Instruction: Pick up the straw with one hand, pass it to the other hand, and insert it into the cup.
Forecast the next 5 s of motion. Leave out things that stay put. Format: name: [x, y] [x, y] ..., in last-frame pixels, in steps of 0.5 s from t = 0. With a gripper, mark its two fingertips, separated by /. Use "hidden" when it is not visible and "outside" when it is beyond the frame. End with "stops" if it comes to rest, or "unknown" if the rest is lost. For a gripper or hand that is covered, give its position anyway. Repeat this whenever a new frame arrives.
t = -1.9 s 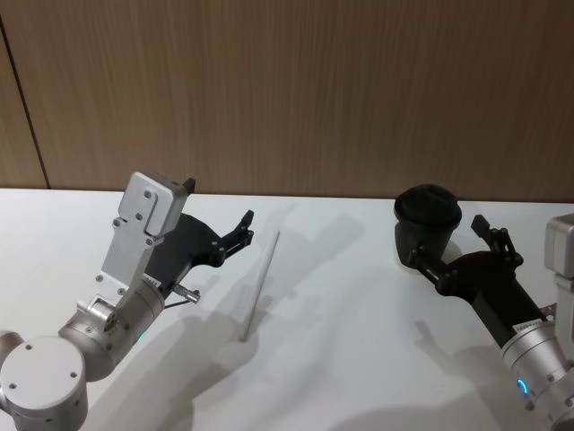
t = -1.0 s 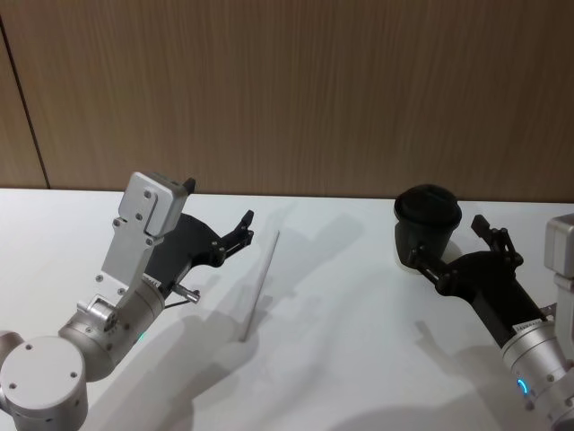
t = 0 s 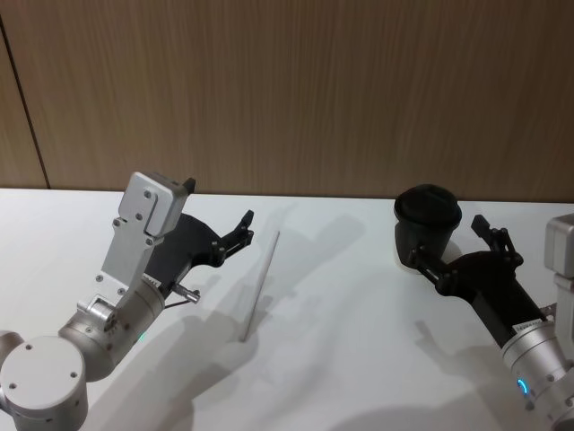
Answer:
robot's left gripper: [193, 181]/[249, 213] [193, 181]/[249, 213] [193, 181]/[249, 213] [193, 181]/[249, 213] [193, 180]/[249, 213] [206, 173]/[261, 206] [210, 175]/[266, 208] [201, 194]/[258, 224] [209, 207]/[264, 238] [211, 225]/[266, 252] [210, 238]/[264, 263]

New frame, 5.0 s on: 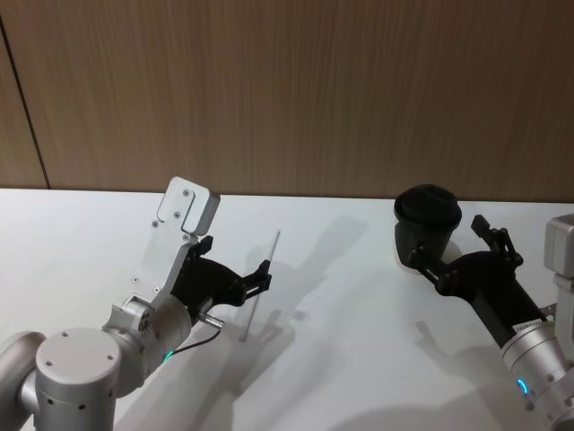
robot's left gripper: [210, 238]/[264, 263] [211, 245]/[264, 270] [215, 248]/[268, 270] [217, 255]/[271, 274] [218, 261]/[272, 280] [222, 263]/[276, 280] [219, 260]/[272, 280] [212, 260]/[264, 280] [210, 265]/[262, 284] [207, 277]/[258, 296] [206, 282]/[257, 301]

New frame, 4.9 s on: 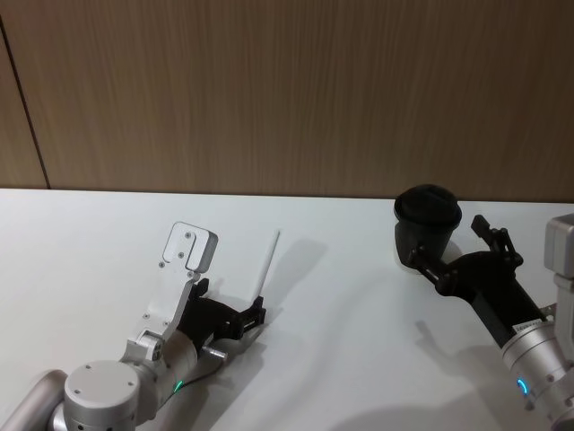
white straw: [260, 286] [260, 286] [260, 286] [259, 286] [257, 286] [256, 285] [255, 285] [253, 284] [251, 284] [249, 283] [246, 283]
robot's left gripper: [206, 281]/[257, 300] [205, 287]/[257, 305] [207, 289]/[256, 306] [209, 291]/[253, 305] [211, 292]/[251, 305] [214, 293]/[249, 304] [216, 294]/[246, 303] [219, 295]/[243, 303] [221, 296]/[240, 302] [223, 297]/[238, 301] [225, 298]/[235, 301]

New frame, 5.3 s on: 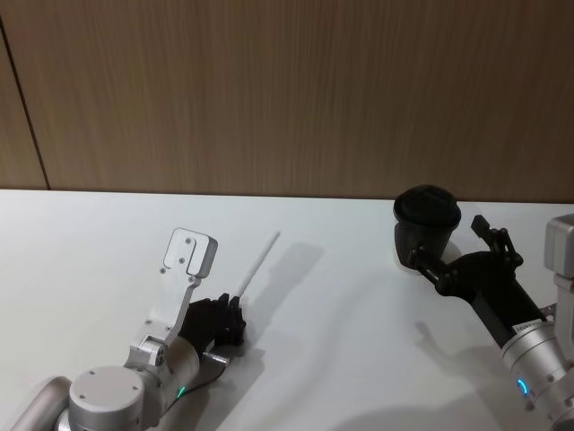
white straw: [245, 283] [244, 280] [247, 275] [257, 254] [274, 221] [297, 192] [314, 175] [329, 166] [338, 163] stops
robot's left gripper: [226, 299]/[233, 301] [228, 300]/[231, 301] [228, 299]/[230, 299] [234, 278]/[236, 279] [248, 245]/[250, 246] [268, 215]/[270, 217] [281, 202]/[283, 204] [295, 193]/[297, 195] [303, 189]/[305, 191] stops

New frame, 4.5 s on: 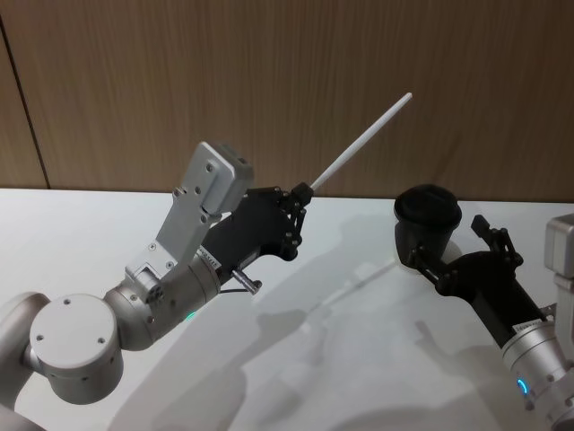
robot's right gripper: [414, 233]/[476, 219] [414, 233]/[476, 219] [408, 225]/[467, 210] [405, 204]/[458, 192] [402, 186]/[446, 181] [395, 171]/[428, 172] [384, 153]/[410, 164] [368, 149]/[397, 165] [350, 150]/[380, 168] [339, 139]/[370, 158] [338, 129]/[369, 149]

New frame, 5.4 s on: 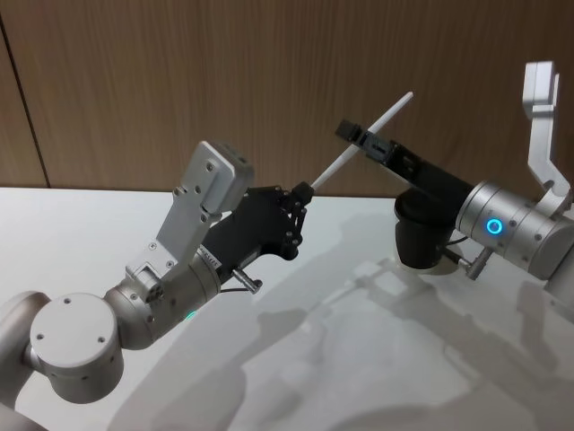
white straw: [341, 161] [341, 161] [342, 162] [345, 163] [348, 163] [350, 162] [361, 155] [368, 145] [386, 126] [413, 103] [433, 92]
robot's left gripper: [306, 188]/[308, 189] [306, 188]/[308, 189] [306, 188]/[308, 189] [306, 188]/[308, 189] [306, 188]/[308, 189] [306, 188]/[308, 189] [302, 180]/[317, 193] [292, 169]/[331, 203] [285, 164]/[336, 209] stops
robot's right gripper: [340, 128]/[371, 148] [342, 129]/[369, 147] [350, 134]/[362, 142] [356, 138]/[361, 141] [358, 139]/[360, 140] [359, 139]/[360, 140] [362, 136]/[363, 137] [368, 124]/[370, 124] [385, 102]/[387, 102] [409, 78]/[411, 77] [429, 69]/[430, 68]

